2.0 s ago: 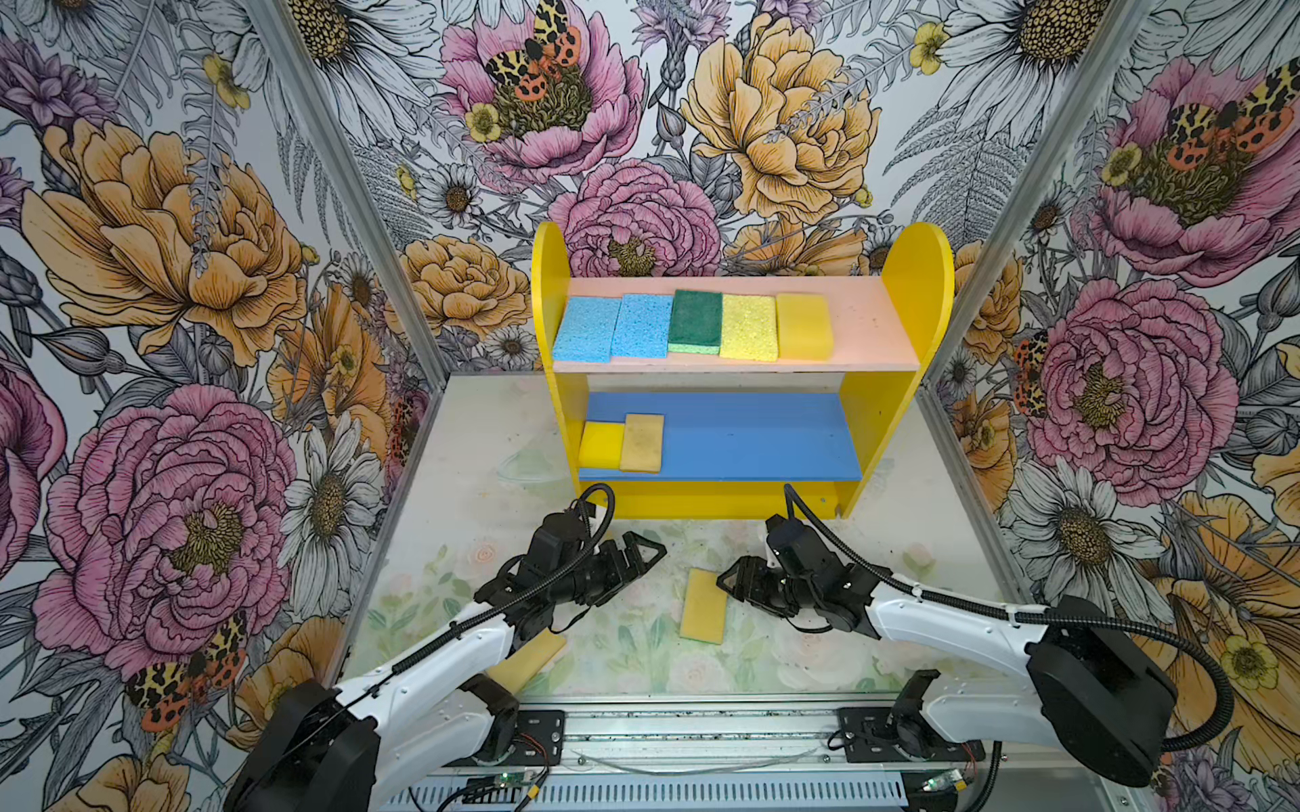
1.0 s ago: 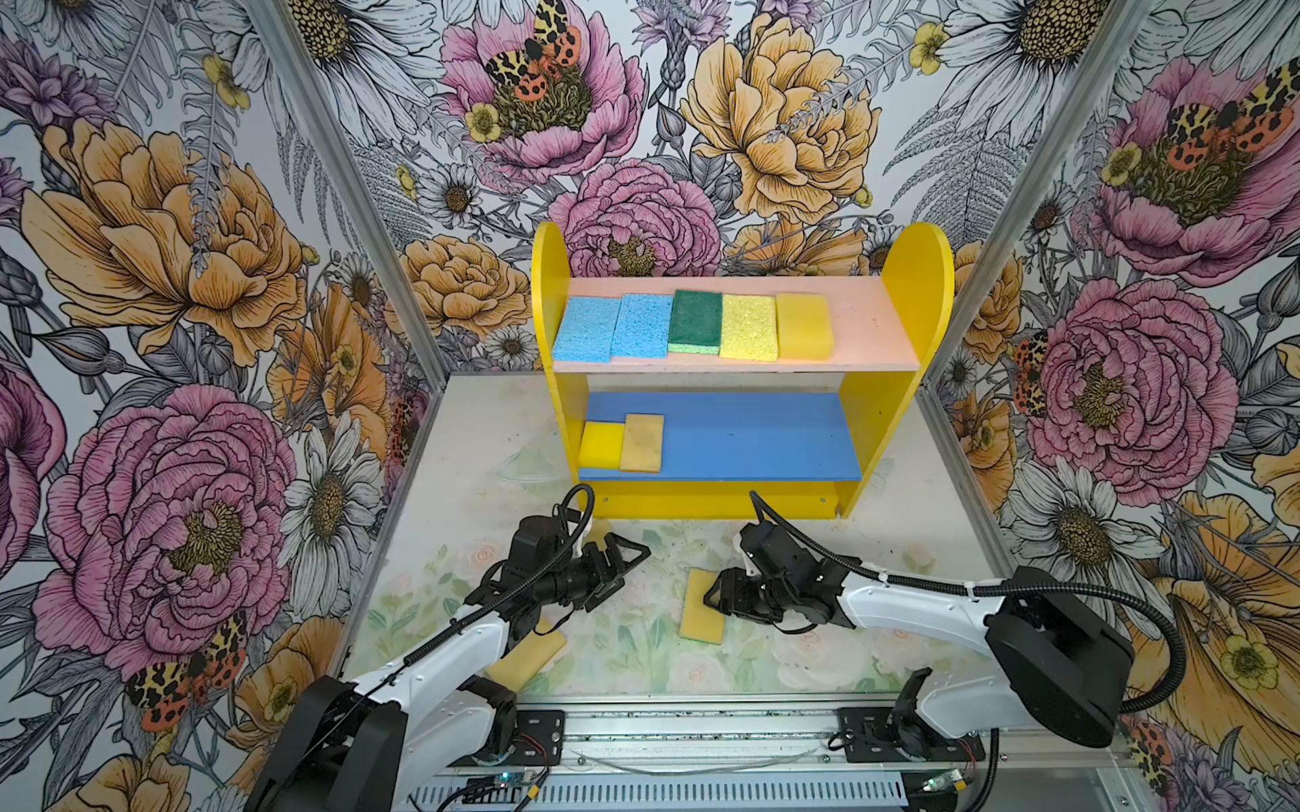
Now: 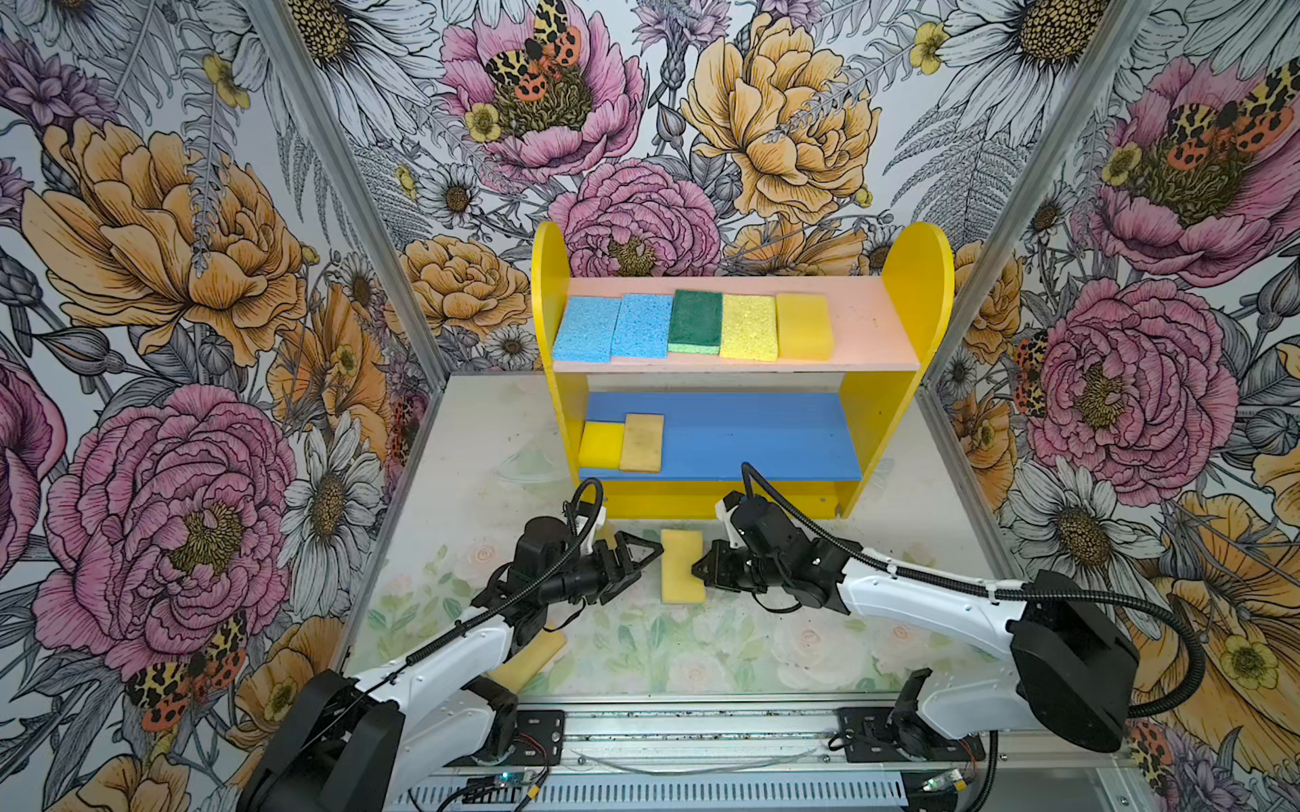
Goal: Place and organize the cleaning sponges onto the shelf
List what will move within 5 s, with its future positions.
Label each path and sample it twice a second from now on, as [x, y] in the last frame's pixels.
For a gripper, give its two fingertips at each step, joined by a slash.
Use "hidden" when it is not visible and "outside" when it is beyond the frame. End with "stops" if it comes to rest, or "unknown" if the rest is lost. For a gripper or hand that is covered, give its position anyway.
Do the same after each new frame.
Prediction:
tan sponge: [682, 566] [664, 561] [657, 557] [652, 556] [683, 497] [703, 436] [692, 445] [690, 448] stops
robot's left gripper: [641, 573]/[662, 550] [657, 559]/[659, 557] [651, 550]/[652, 549] [645, 550]/[648, 547] [608, 548]/[629, 531] [583, 555]/[603, 531] [580, 558]/[600, 532] [581, 559]/[601, 532] [580, 559]/[600, 532] [572, 572]/[596, 539] [542, 546]/[573, 509]
robot's right gripper: [695, 570]/[695, 570] [673, 568]/[677, 568] [663, 577]/[677, 578] [666, 581]/[669, 582] [691, 528]/[692, 529] [713, 459]/[714, 459] [702, 463]/[708, 465] [688, 453]/[705, 459] [680, 450]/[699, 455] [707, 467]/[729, 472] [726, 533]/[748, 537]

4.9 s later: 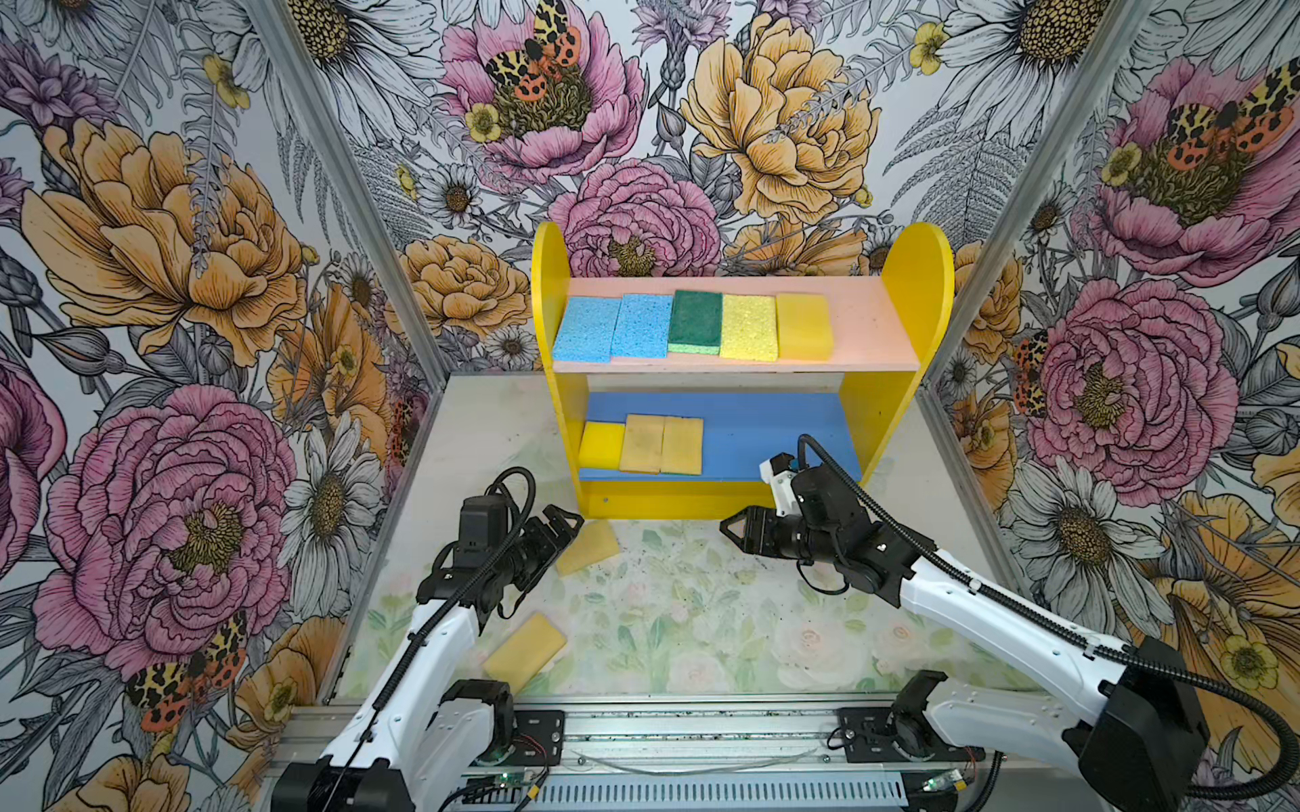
tan sponge: [583, 546] [583, 546] [587, 546] [633, 571] [678, 597] [725, 601] [733, 603] [742, 603] [730, 588] [692, 574] [661, 561]
robot's left gripper: [550, 556]/[581, 520] [541, 523]/[551, 508] [558, 529]/[564, 520] [625, 567]/[633, 558] [657, 595]/[676, 580] [708, 595]/[718, 585] [711, 603]/[722, 593] [712, 614]/[727, 604] [694, 604]/[715, 592] [674, 571]/[686, 564] [656, 557]/[660, 555]
robot's right gripper: [722, 525]/[744, 529] [733, 532]/[753, 535] [735, 531]/[755, 535] [737, 546]/[757, 552] [724, 612]/[747, 618] [722, 608]/[744, 617] [737, 608]/[759, 619] [751, 609]/[763, 615] [743, 597]/[745, 598] [695, 575]/[696, 575] [681, 577]/[696, 577]

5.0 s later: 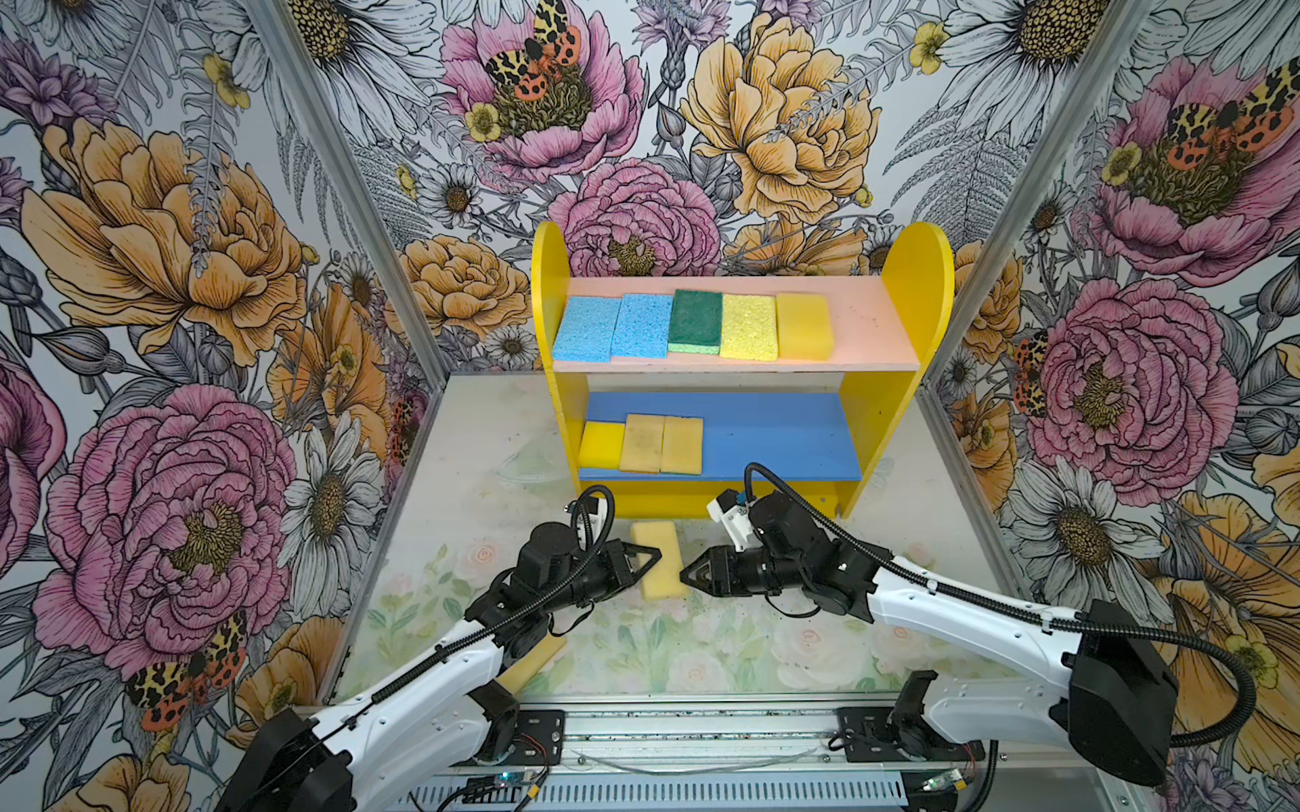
tan sponge: [660, 560] [658, 560] [656, 560] [652, 558] [650, 556] [650, 554] [662, 549] [700, 513] [743, 463] [742, 444] [736, 449]
robot's left gripper: [656, 557]/[660, 554] [655, 558]/[658, 555] [653, 558]/[656, 555] [650, 554]/[653, 551] [648, 552]/[652, 549] [647, 552]/[651, 548] [636, 562]/[655, 546] [604, 552]/[629, 537] [577, 561]/[607, 538] [561, 559]/[592, 533] [558, 561]/[589, 535]
robot's right gripper: [681, 578]/[695, 578] [675, 579]/[686, 580] [672, 576]/[681, 577] [663, 578]/[672, 579] [664, 581]/[677, 583] [664, 585]/[671, 586] [678, 577]/[679, 577] [715, 549]/[716, 550] [763, 491]/[764, 492] [755, 466]/[755, 466] [752, 467]/[754, 468]

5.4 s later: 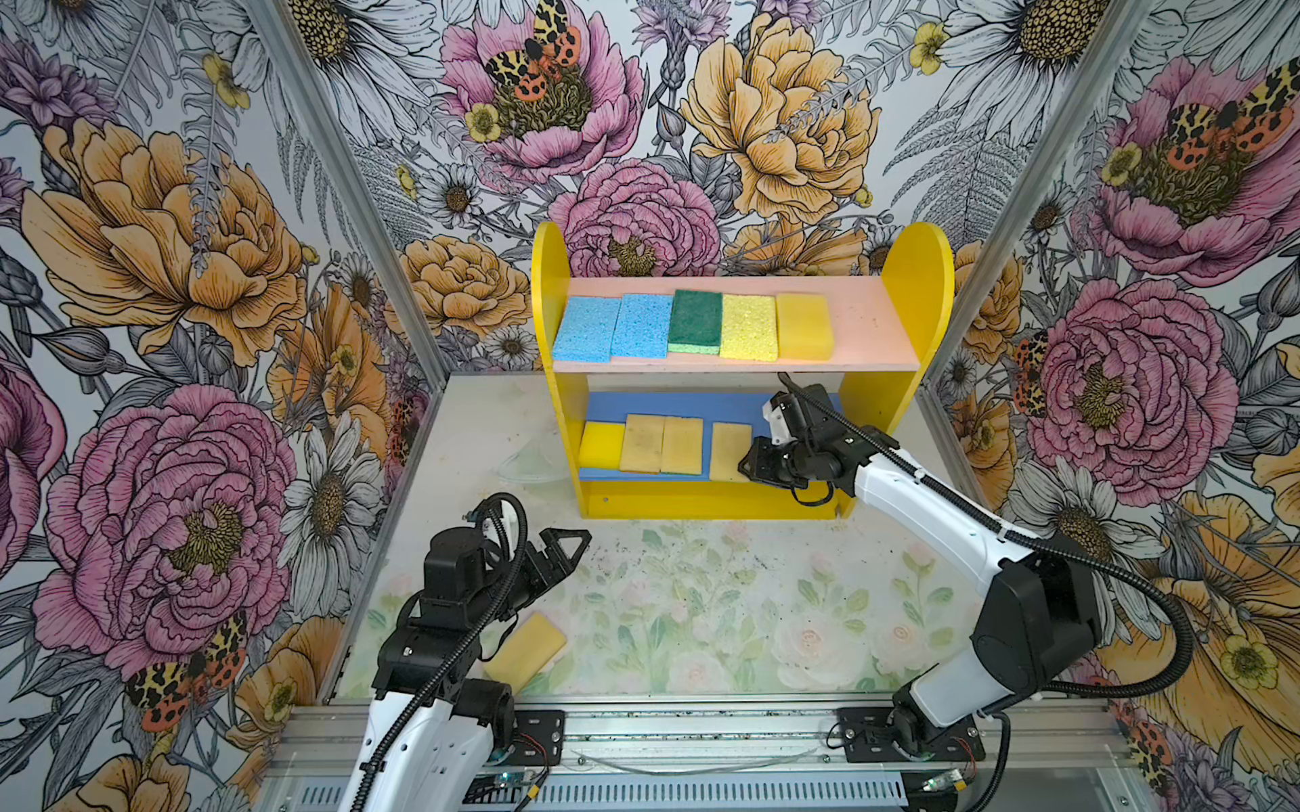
tan sponge: [524, 652] [524, 652] [524, 652] [524, 652] [524, 652] [524, 652] [524, 653] [524, 653] [586, 630] [640, 608] [660, 597]
robot's left gripper: [557, 561]/[588, 535] [556, 561]/[587, 535] [556, 561]/[587, 535] [555, 560]/[585, 533] [544, 571]/[574, 538] [503, 587]/[537, 543] [499, 593]/[534, 548] [499, 594]/[534, 550] [499, 593]/[535, 551] [579, 589]/[615, 563] [649, 578]/[675, 565]
robot's right gripper: [741, 466]/[753, 469] [729, 459]/[746, 464] [721, 452]/[741, 457] [740, 453]/[763, 459] [680, 603]/[704, 602] [554, 643]/[577, 639] [542, 636]/[566, 630] [545, 633]/[560, 629] [583, 625]/[585, 624] [692, 581]/[694, 580] [698, 557]/[699, 556]

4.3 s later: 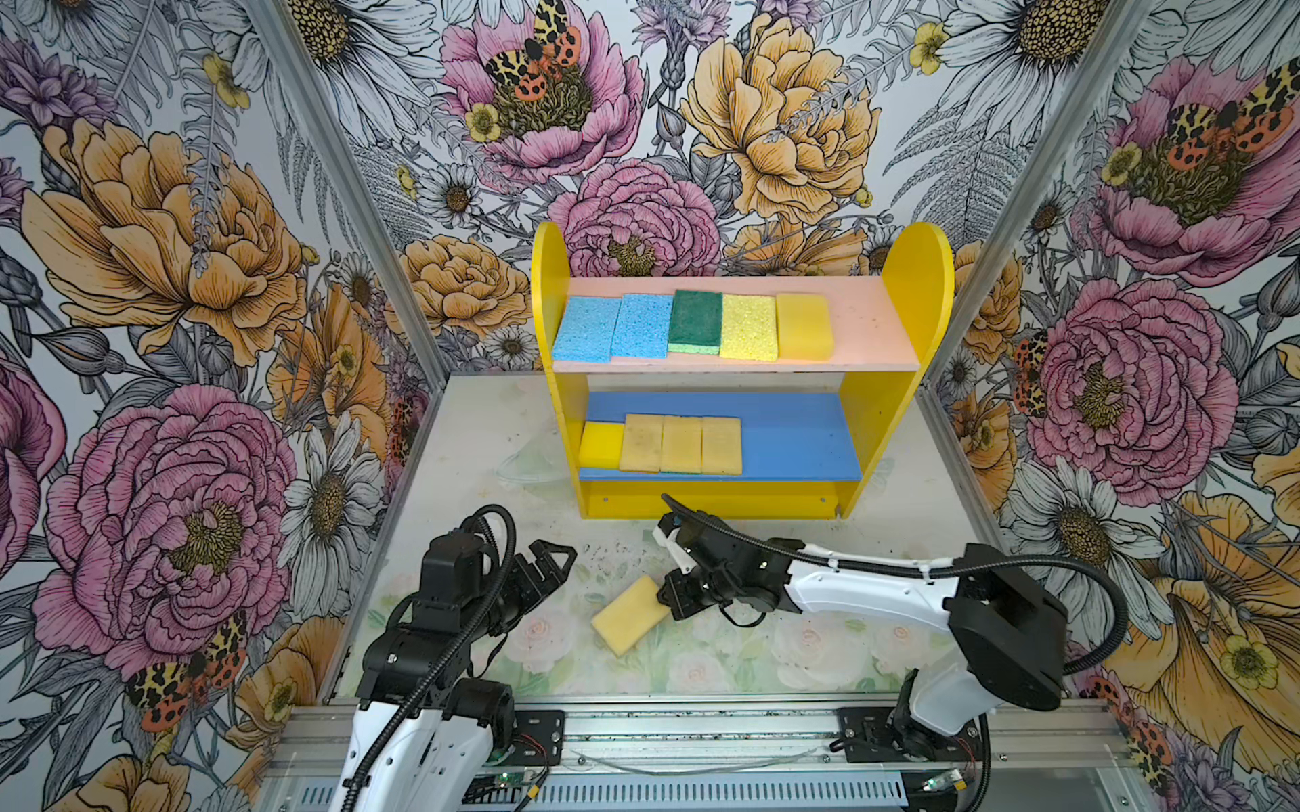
tan sponge: [632, 613] [652, 602] [672, 590] [668, 570] [652, 538] [641, 522] [642, 522] [642, 523] [642, 524] [648, 520] [690, 497]
robot's left gripper: [537, 587]/[574, 553] [631, 588]/[663, 572] [668, 574]/[680, 568] [673, 570]/[676, 568] [640, 529]/[643, 526] [626, 511]/[629, 508] [628, 511]/[630, 508] [628, 512]/[630, 509] [628, 512]/[630, 509] [628, 512]/[630, 509] [611, 529]/[632, 508]
robot's right gripper: [657, 600]/[659, 599] [702, 570]/[704, 569] [698, 561]/[698, 560] [694, 564]/[704, 551] [701, 541]/[725, 537] [665, 562]/[689, 560] [658, 548]/[675, 547] [655, 548]/[671, 548] [654, 549]/[669, 549] [659, 549]/[664, 549] [712, 519]/[712, 519]

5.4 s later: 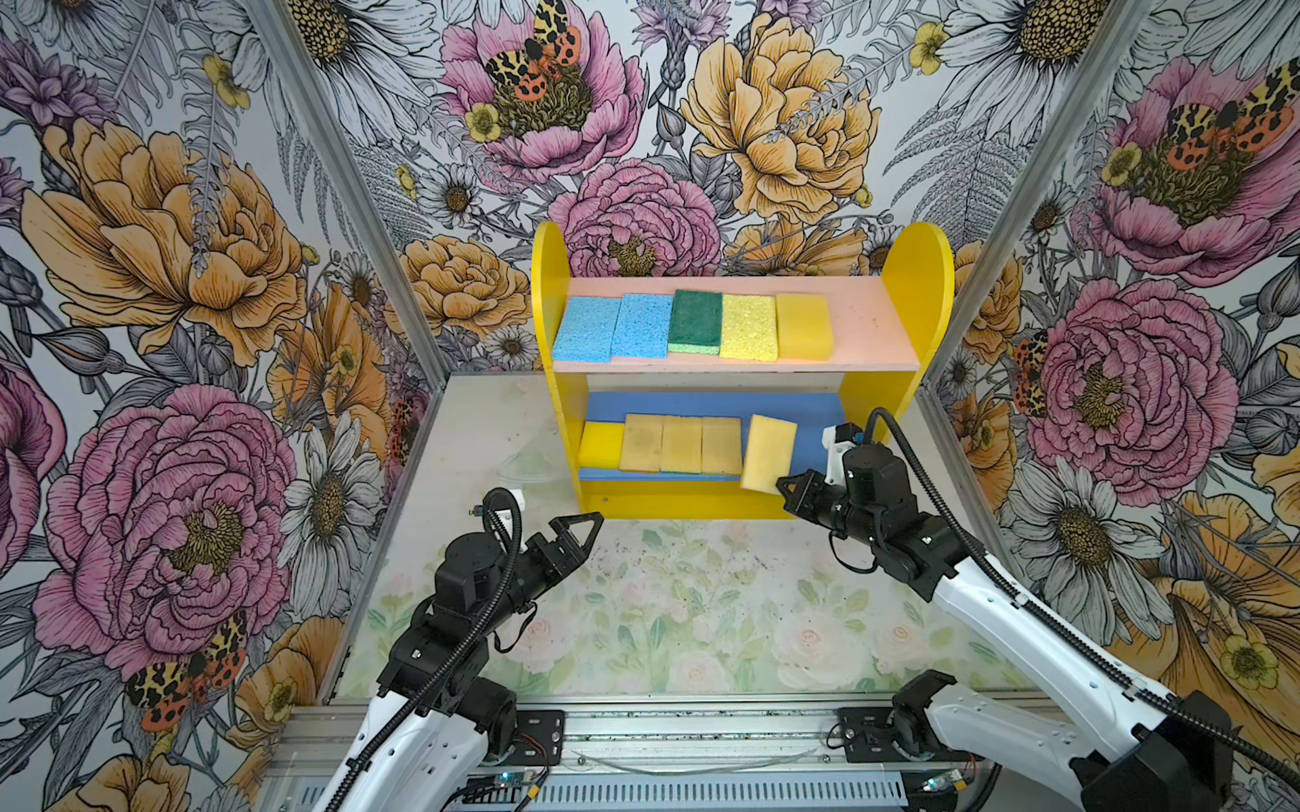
robot's left gripper: [573, 541]/[601, 517] [566, 555]/[593, 529] [564, 557]/[591, 530] [561, 559]/[588, 531] [561, 559]/[588, 532] [560, 564]/[587, 536] [554, 566]/[583, 538] [493, 562]/[529, 520] [430, 540]/[477, 497] [434, 517]/[484, 487] [471, 486]/[522, 472]
robot's right gripper: [778, 483]/[779, 483] [786, 473]/[787, 473] [780, 465]/[784, 466] [776, 458]/[791, 462] [770, 456]/[789, 461] [775, 445]/[796, 452] [815, 481]/[838, 488] [901, 509]/[946, 535] [891, 488]/[941, 509] [880, 472]/[927, 488] [878, 467]/[925, 480]

